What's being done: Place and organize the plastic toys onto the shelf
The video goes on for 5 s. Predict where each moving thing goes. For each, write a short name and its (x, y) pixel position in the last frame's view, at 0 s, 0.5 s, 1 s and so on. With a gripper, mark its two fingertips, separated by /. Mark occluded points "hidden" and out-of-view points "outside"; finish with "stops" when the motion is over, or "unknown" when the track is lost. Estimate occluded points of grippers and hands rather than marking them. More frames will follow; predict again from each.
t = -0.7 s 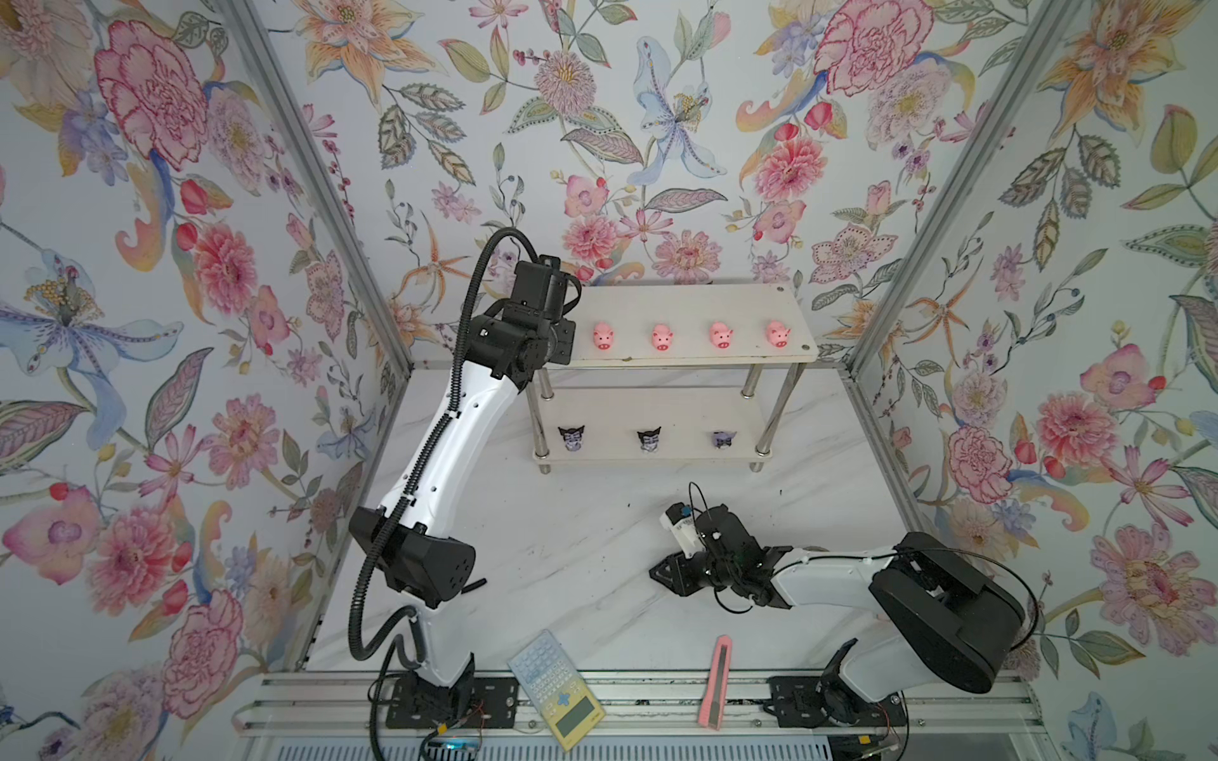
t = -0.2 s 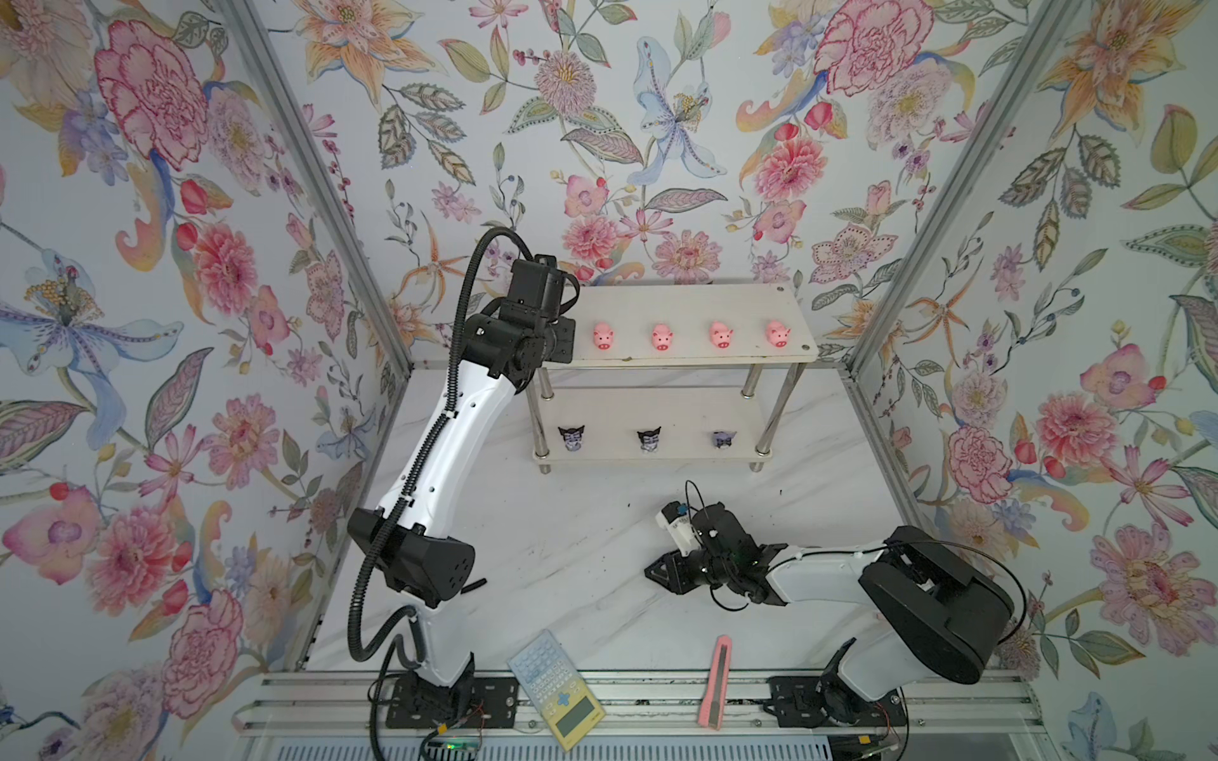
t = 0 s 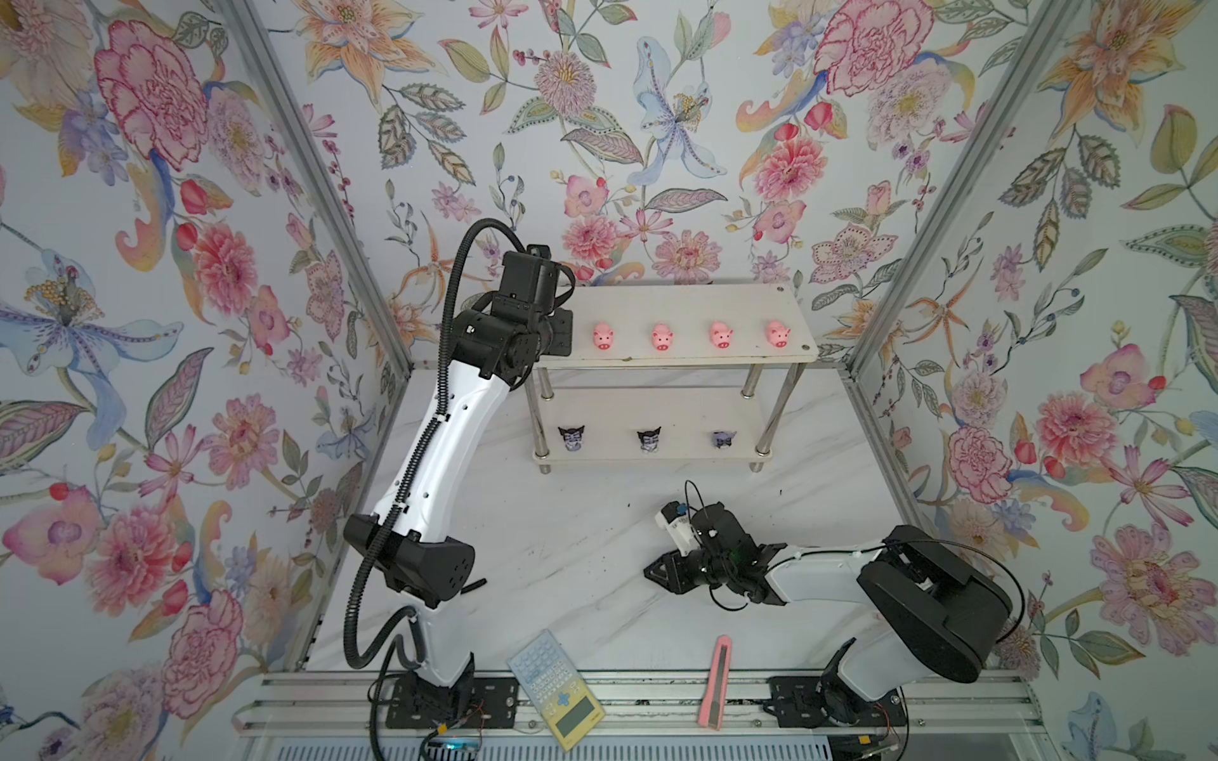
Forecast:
robot's left gripper: (538, 324)/(554, 325) (542, 335)/(559, 336) (538, 336)/(568, 337) (516, 312)/(564, 313) (485, 379)/(530, 379) (491, 429)/(531, 430) (462, 466)/(516, 460) (440, 493)/(497, 485) (422, 499)/(475, 489) (416, 484)/(468, 472) (429, 462)/(479, 455)
robot's right gripper: (645, 575)/(653, 571) (645, 575)/(653, 572) (644, 575)/(653, 572) (645, 575)/(655, 571) (677, 545)/(693, 538) (731, 508)/(763, 503) (786, 500)/(828, 509) (792, 498)/(845, 514) (793, 491)/(848, 501) (807, 495)/(861, 507) (820, 484)/(871, 501)

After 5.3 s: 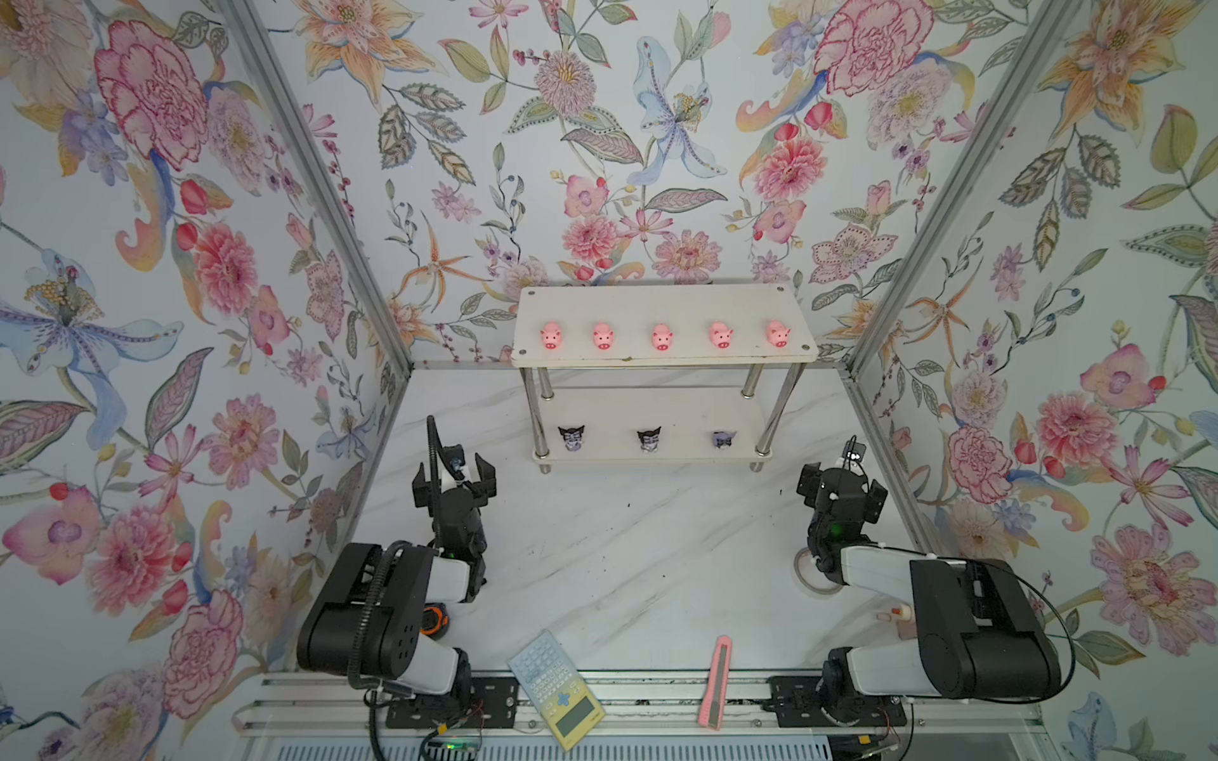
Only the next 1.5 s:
robot's right gripper: (820, 466)/(871, 482) (808, 467)/(858, 478) (782, 472)/(829, 476) (777, 470)/(824, 472)

